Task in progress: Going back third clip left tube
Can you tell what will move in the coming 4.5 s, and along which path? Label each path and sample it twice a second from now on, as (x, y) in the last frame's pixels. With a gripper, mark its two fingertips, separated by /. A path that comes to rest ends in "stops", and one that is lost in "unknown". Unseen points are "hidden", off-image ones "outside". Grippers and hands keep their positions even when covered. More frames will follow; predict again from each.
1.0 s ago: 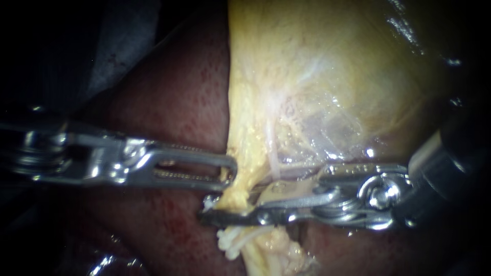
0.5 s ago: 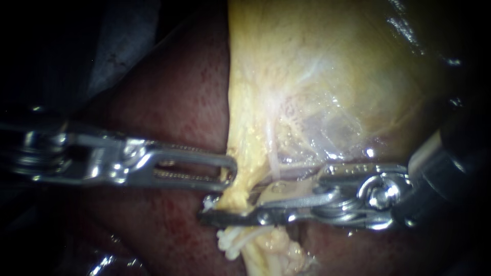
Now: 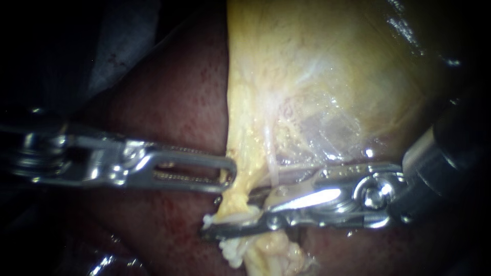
white surgical clip: (229, 219) (222, 220) (220, 221) (230, 208) (232, 208) (232, 208) (233, 208) (233, 208) (236, 204) (255, 203)
yellow tissue tube: (243, 210) (239, 210) (238, 210) (245, 207) (245, 207) (246, 207) (246, 207) (246, 206) (249, 204) (266, 203)
left gripper: (235, 170)/(232, 176) (234, 171)/(231, 177) (234, 172)/(231, 178) (236, 169)/(233, 175) (236, 169)/(233, 176) (237, 169)/(233, 175) (237, 168)/(234, 174) (238, 167)/(235, 173) (242, 162)/(239, 168) (268, 159)/(264, 165)
right gripper: (203, 232)/(213, 205) (195, 236)/(208, 203) (194, 240)/(207, 201) (210, 247)/(221, 203) (225, 235)/(236, 198) (265, 213)/(273, 179) (315, 193)/(320, 152) (365, 172)/(366, 126) (377, 170)/(376, 123) (377, 174)/(377, 126)

